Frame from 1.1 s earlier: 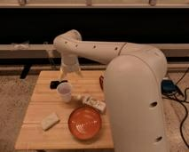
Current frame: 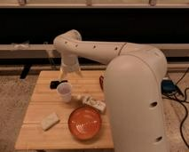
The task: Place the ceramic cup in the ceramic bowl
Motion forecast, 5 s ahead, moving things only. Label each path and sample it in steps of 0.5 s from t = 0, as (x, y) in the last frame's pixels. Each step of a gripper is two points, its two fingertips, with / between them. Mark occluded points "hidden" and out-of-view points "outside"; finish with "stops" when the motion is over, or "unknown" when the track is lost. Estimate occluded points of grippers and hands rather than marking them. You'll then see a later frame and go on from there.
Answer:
translucent white cup: (65, 92) (65, 92) (65, 92) (65, 92) (65, 93) (66, 93) (66, 94) (65, 98) (64, 102) (70, 107) (80, 114)
robot's right gripper: (61, 82)/(81, 78) (61, 82)/(81, 78) (61, 82)/(81, 78) (62, 87)/(81, 83) (64, 91)/(83, 88) (66, 94)/(81, 91) (71, 94)/(75, 93) (67, 92)/(68, 92) (65, 96)/(66, 95) (79, 106)/(80, 105) (86, 115)/(94, 115)

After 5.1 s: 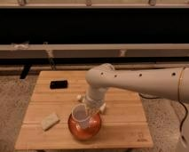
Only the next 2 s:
robot's right gripper: (85, 116)/(95, 115) (81, 117)/(102, 117) (80, 116)/(102, 116) (79, 109)/(102, 108) (79, 105)/(102, 103)

